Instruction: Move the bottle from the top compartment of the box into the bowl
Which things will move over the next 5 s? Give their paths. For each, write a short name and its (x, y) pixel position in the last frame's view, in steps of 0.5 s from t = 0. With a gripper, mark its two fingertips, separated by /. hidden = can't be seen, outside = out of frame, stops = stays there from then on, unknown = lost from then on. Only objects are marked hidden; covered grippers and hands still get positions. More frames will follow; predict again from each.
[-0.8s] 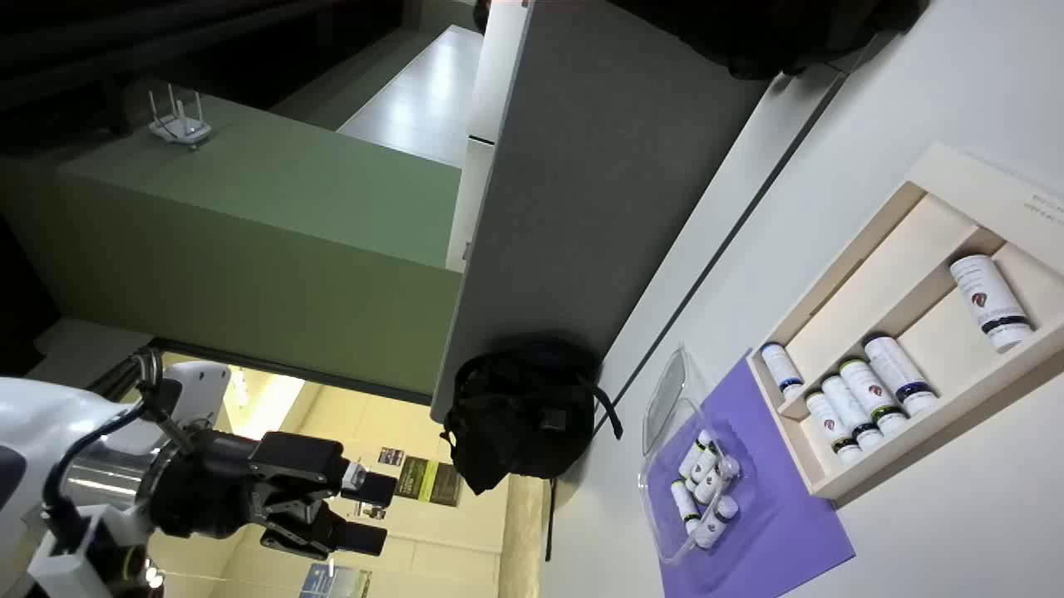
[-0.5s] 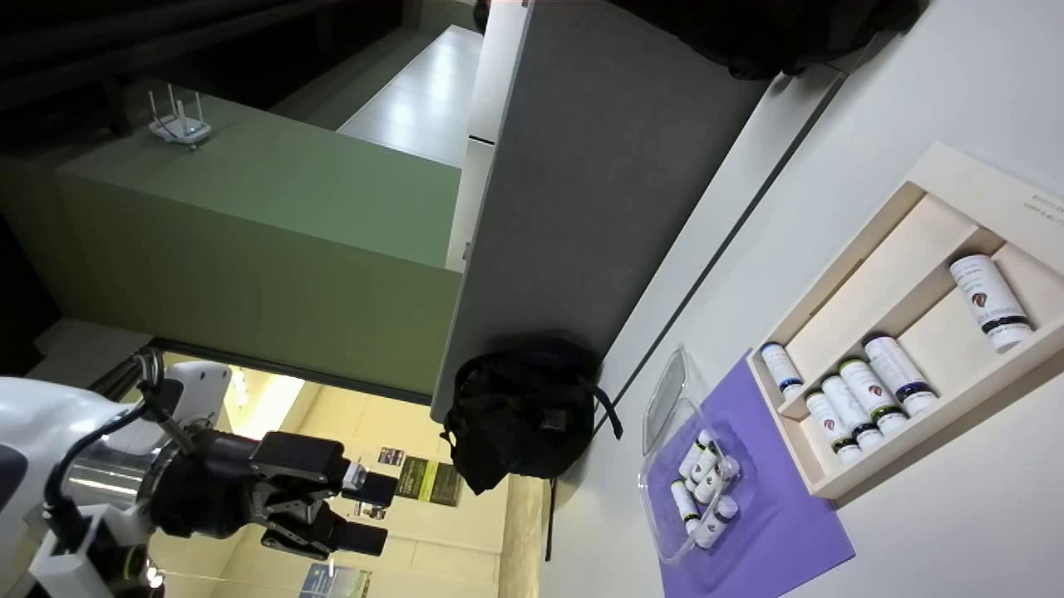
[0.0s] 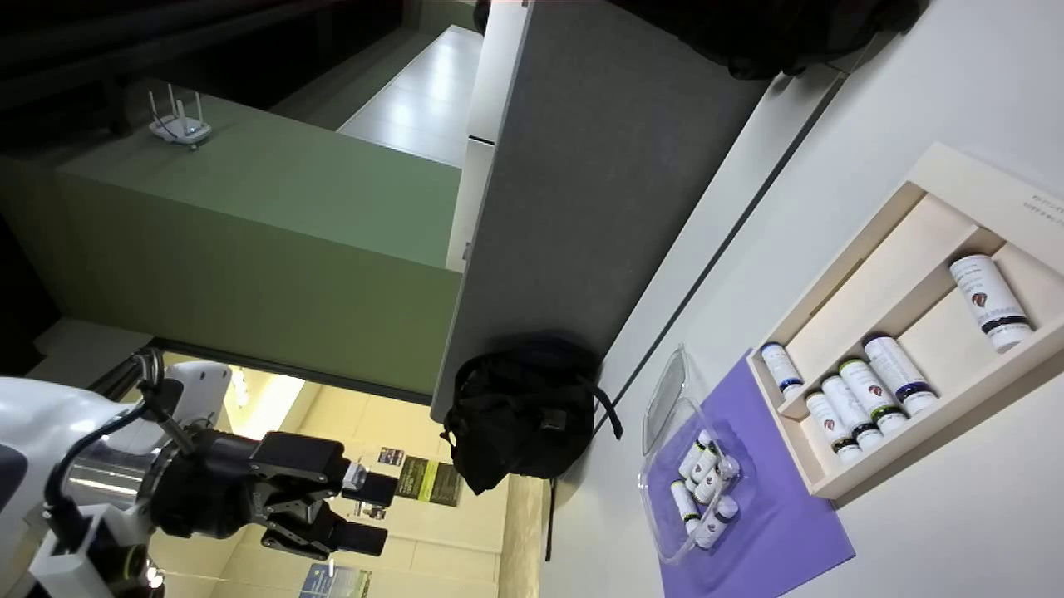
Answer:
gripper: (395, 496)/(384, 543) (395, 496)/(384, 543) (470, 429)/(452, 481) (576, 376)/(544, 430) (603, 325)/(569, 382) (751, 265)/(698, 323) (763, 276)/(715, 326) (768, 277)/(719, 326) (817, 312)/(762, 358) (818, 330)/(765, 373) (816, 339)/(778, 370)

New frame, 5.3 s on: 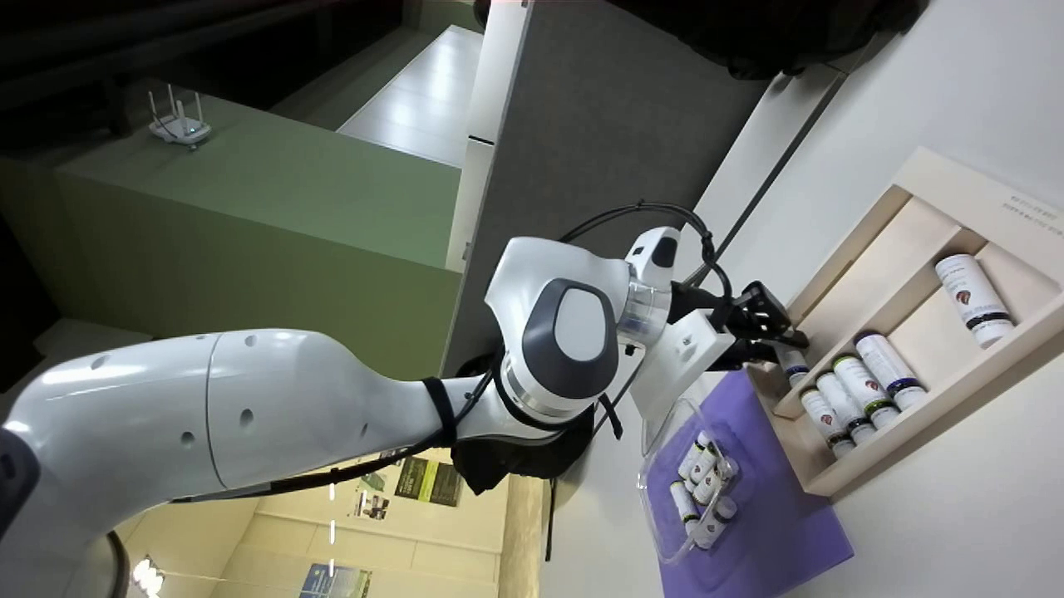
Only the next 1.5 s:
small white bottle with blue band: (790, 359) (714, 350) (647, 437) (685, 497)
gripper: (806, 338)/(781, 358) (723, 326)/(707, 343) (647, 413)/(632, 428) (664, 429)/(635, 456)

